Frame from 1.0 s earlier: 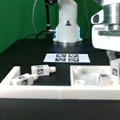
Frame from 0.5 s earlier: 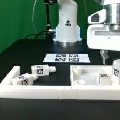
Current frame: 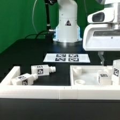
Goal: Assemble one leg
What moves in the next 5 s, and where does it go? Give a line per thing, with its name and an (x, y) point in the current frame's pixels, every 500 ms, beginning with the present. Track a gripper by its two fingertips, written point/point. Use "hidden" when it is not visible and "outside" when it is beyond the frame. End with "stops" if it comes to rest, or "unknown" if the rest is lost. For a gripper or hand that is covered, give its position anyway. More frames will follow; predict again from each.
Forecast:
gripper: (108, 66)/outside (110, 67)/outside (116, 67)/outside (116, 67)/outside (116, 66)/outside (116, 66)/outside (110, 65)/outside (107, 67)/outside (107, 68)/outside (110, 68)/outside (116, 68)/outside

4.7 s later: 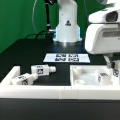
white square table leg with tags: (118, 73) (118, 73) (118, 73) (119, 73) (119, 73) (119, 73) (119, 73) (119, 73) (117, 73) (114, 73) (111, 73)
white square table leg with tags: (103, 77) (102, 77) (103, 77) (104, 77) (104, 77) (104, 77) (104, 77) (104, 77) (103, 77) (101, 76) (99, 76)
white square tabletop with corner sockets: (97, 78) (96, 78) (97, 78) (97, 78) (97, 78) (97, 78) (97, 78) (97, 78) (96, 78) (94, 77) (92, 76)
gripper: (113, 68)/outside (115, 68)/outside (115, 67)/outside (115, 66)/outside (117, 66)/outside (111, 65)/outside (109, 66)/outside (107, 68)/outside (113, 68)/outside (112, 68)/outside (106, 67)/(117, 68)

